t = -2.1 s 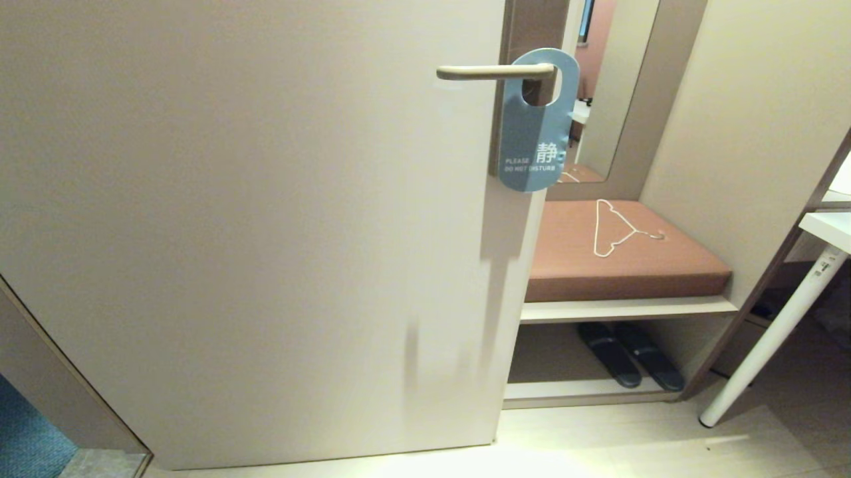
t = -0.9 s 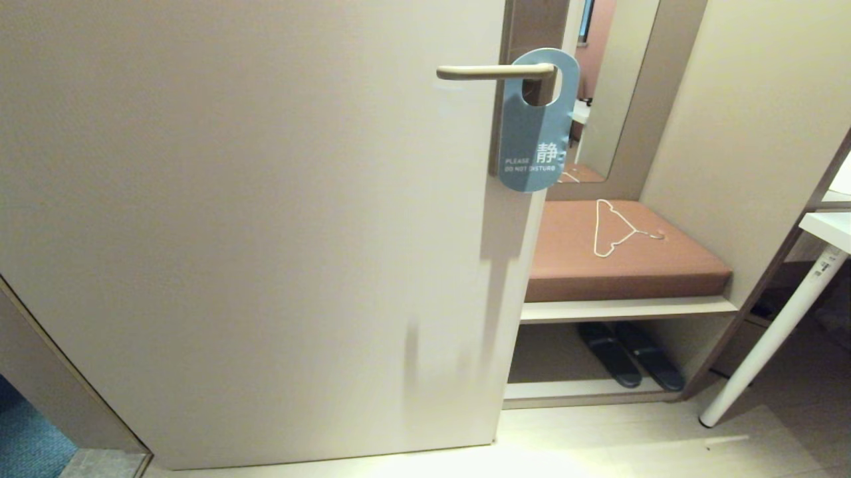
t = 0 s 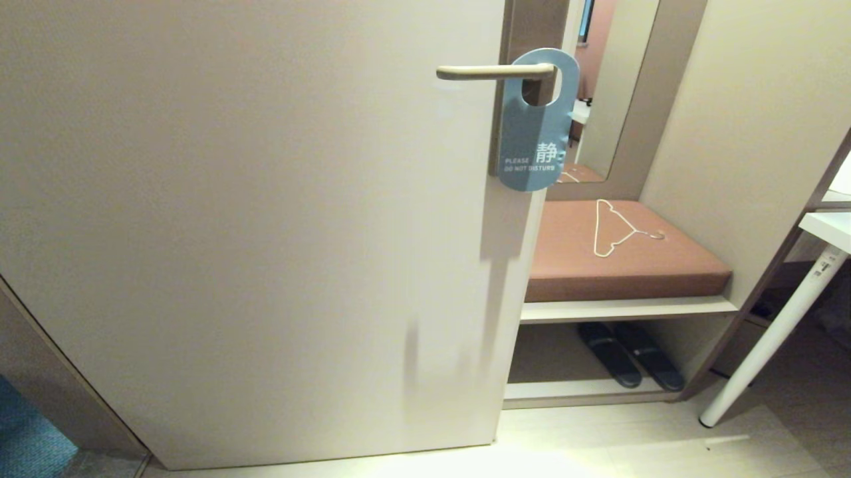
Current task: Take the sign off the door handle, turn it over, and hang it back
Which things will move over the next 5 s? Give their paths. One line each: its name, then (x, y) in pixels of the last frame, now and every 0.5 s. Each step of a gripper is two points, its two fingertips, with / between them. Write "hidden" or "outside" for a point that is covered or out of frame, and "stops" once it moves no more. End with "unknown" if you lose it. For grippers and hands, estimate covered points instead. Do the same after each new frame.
robot's right gripper: outside outside outside (768, 151)/(769, 151) (701, 149)/(702, 148) (653, 139)/(653, 139) (603, 150)/(603, 149) (588, 149)/(588, 149) (569, 152)/(569, 151) (560, 164)/(566, 151) (559, 169)/(566, 151)

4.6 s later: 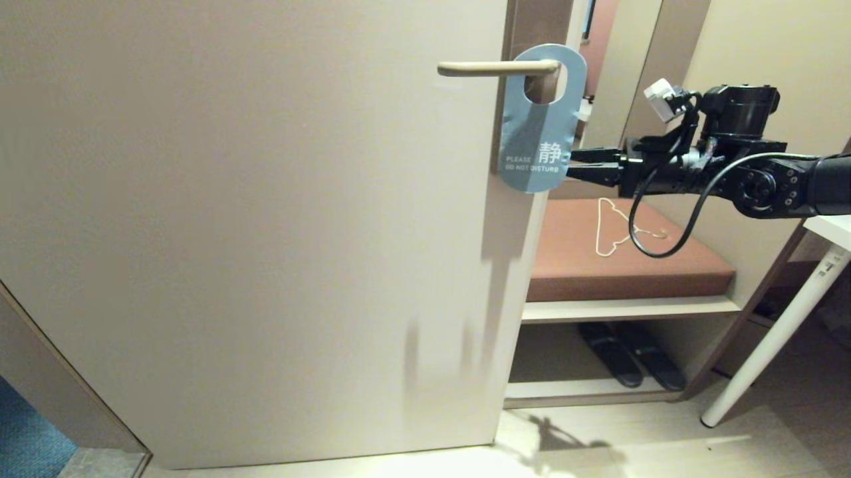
robot's right gripper: (560, 166)/(566, 151) (559, 170)/(566, 150) (566, 184)/(573, 161) (565, 176)/(571, 150) (542, 172)/(548, 144) (533, 170)/(539, 141) (515, 167)/(522, 138) (502, 172)/(508, 142) (503, 165)/(506, 151) (506, 155)/(506, 154) (504, 156)/(505, 155)

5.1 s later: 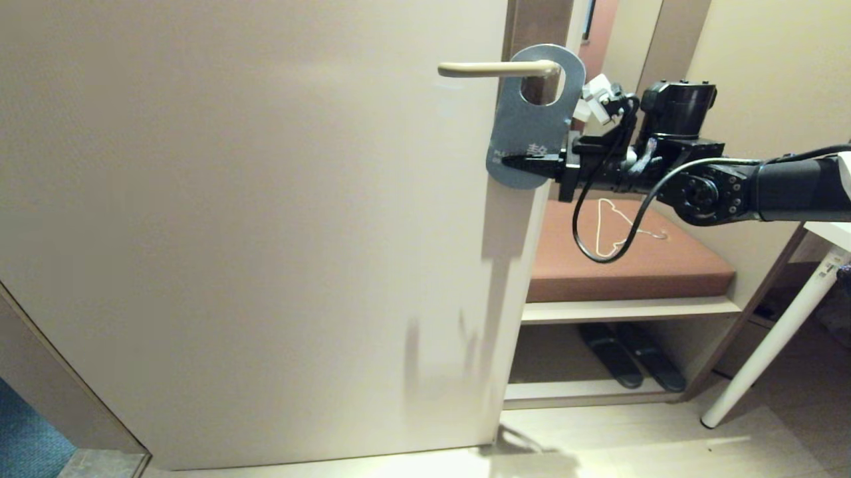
blue do-not-disturb sign: (535, 117) (510, 113) (491, 108) (470, 96) (441, 100) (444, 130) (506, 157) (597, 181) (688, 205) (773, 236) (838, 279)
robot's right gripper: (503, 157)/(503, 156) (479, 155)/(479, 154) (461, 150)/(462, 149) (442, 135)/(443, 134) (418, 136)/(420, 135) (418, 169)/(419, 168) (438, 205)/(438, 204) (498, 238)/(498, 237) (621, 255)/(623, 253) (727, 266)/(729, 265) (783, 304)/(785, 304)

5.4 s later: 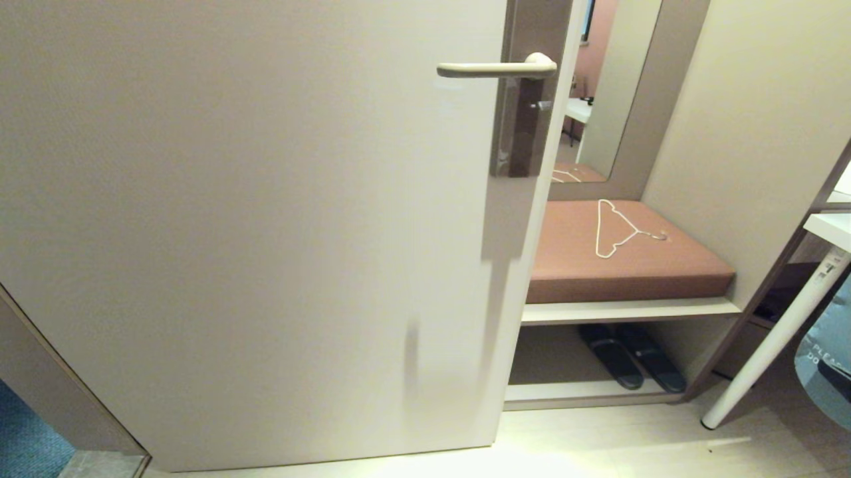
blue do-not-disturb sign: (850, 339) (850, 406) (850, 468) hidden hidden hidden hidden hidden hidden hidden hidden
robot's right gripper: (824, 359)/(826, 359) (850, 435)/outside outside outside stops

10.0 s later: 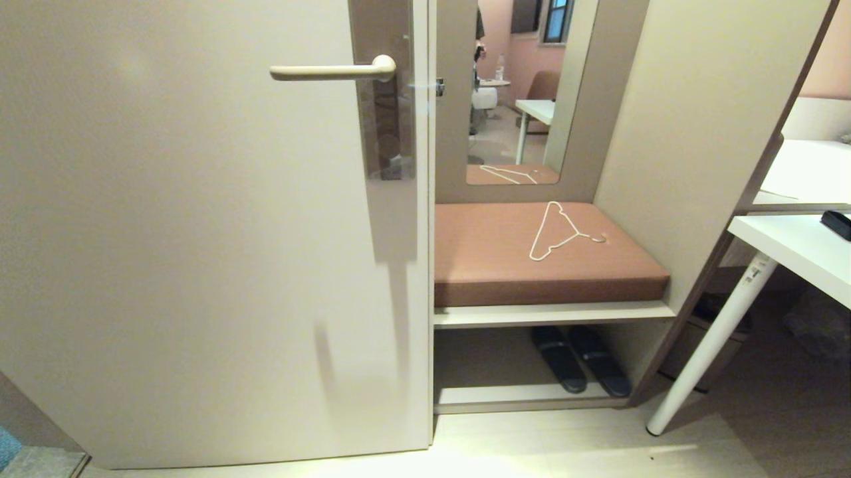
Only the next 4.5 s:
blue do-not-disturb sign: hidden (850, 199) (777, 163) (707, 135) (630, 150) (589, 167) (580, 174) (561, 188) (538, 201) (524, 197)
robot's right gripper: outside (814, 261)/(817, 261) (700, 196)/(702, 195) (646, 185)/(646, 184) (570, 207)/(570, 206) (532, 232)/(531, 231) (529, 235)/(529, 233) (518, 247)/(518, 245) (489, 264)/(489, 263) (482, 257)/(482, 255)

